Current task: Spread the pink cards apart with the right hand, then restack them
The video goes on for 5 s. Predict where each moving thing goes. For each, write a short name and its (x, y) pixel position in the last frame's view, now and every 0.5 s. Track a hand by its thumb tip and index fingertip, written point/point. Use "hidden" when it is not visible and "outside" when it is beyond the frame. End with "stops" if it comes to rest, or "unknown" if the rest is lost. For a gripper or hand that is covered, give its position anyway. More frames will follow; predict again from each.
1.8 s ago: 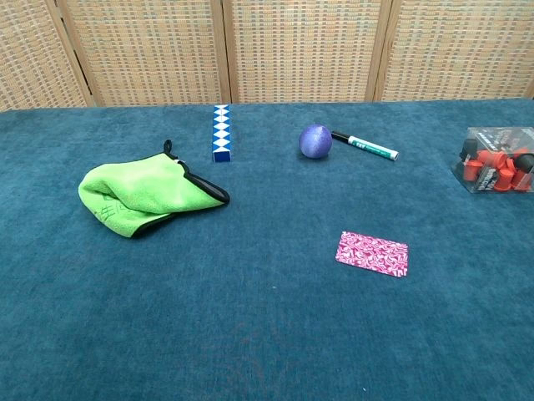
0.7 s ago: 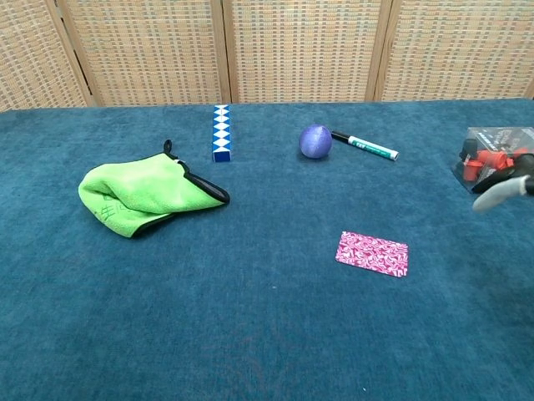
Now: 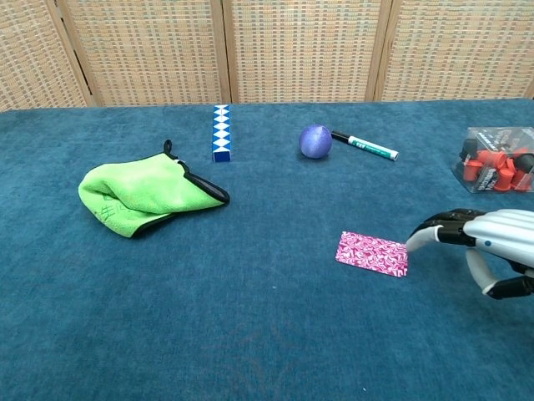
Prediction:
pink patterned card: (372, 254) (373, 250) (381, 239) (417, 218) stops
pink patterned card: (372, 254) (373, 253) (375, 250) (375, 249) (376, 249) (403, 258) (443, 274) (457, 280) stops
five-fingered robot hand: (470, 251)/(407, 248) (452, 262)/(393, 255) (444, 262)/(389, 254) (471, 235)/(421, 228) (434, 252)/(382, 245) (449, 268)/(393, 261) (500, 278)/(432, 270) (497, 275)/(435, 224) (444, 276)/(403, 210) (404, 277)/(377, 224) (393, 276)/(372, 230)

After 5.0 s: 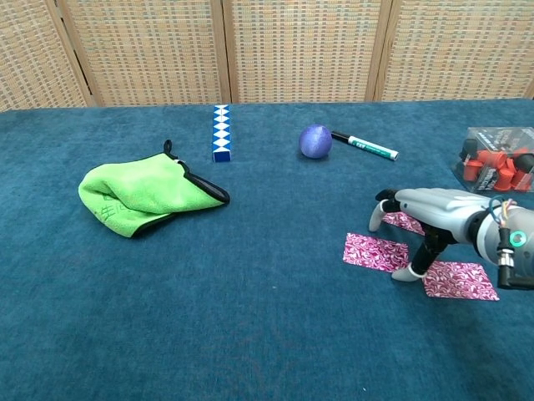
pink patterned card: (375, 254) (375, 254) (375, 254) (375, 254) (375, 254) (375, 252) (373, 247) (373, 244) (387, 218) (407, 207) (420, 210)
five-fingered robot hand: (393, 276)/(372, 230) (392, 277)/(372, 232) (390, 277)/(371, 233) (389, 277)/(369, 234) (388, 277)/(368, 235) (387, 275)/(368, 234) (385, 268)/(369, 231) (385, 264)/(368, 228) (399, 234)/(384, 203) (418, 220)/(403, 193) (430, 225)/(416, 198)

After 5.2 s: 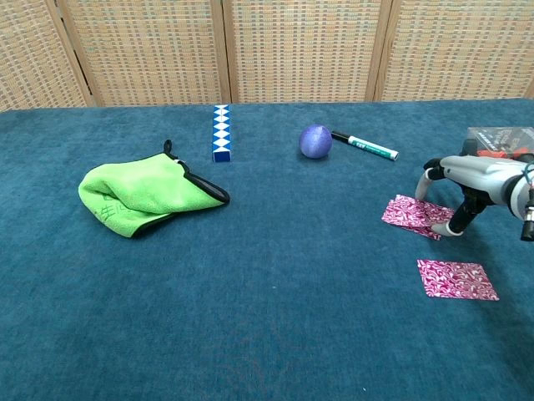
five-fingered robot hand: (432, 227)/(419, 200) (433, 230)/(421, 203) (433, 231)/(418, 196) (432, 232)/(413, 191) (463, 273)/(435, 229) (473, 299)/(443, 256) (470, 302)/(441, 261) (467, 303)/(433, 250) (466, 303)/(437, 257) stops

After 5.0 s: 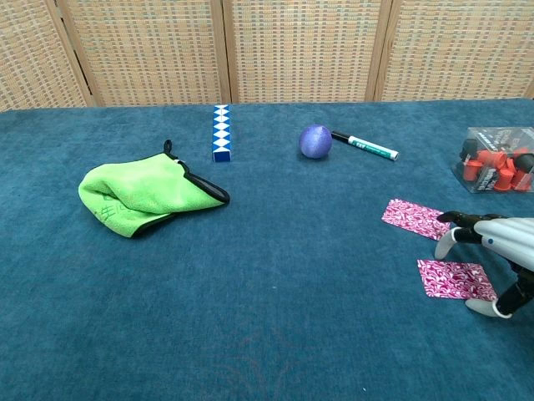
pink patterned card: (457, 280) (457, 280) (457, 280) (457, 280) (457, 276) (449, 257) (426, 211) (419, 206) (420, 212) (418, 216) (418, 216)
five-fingered robot hand: (466, 302)/(438, 258) (467, 302)/(439, 259) (467, 302)/(440, 259) (467, 302)/(441, 260) (467, 297)/(443, 256) (459, 278)/(437, 239) (432, 231)/(419, 197) (421, 221)/(416, 193) (424, 227)/(418, 199) (423, 233)/(419, 203) (423, 231)/(418, 199)

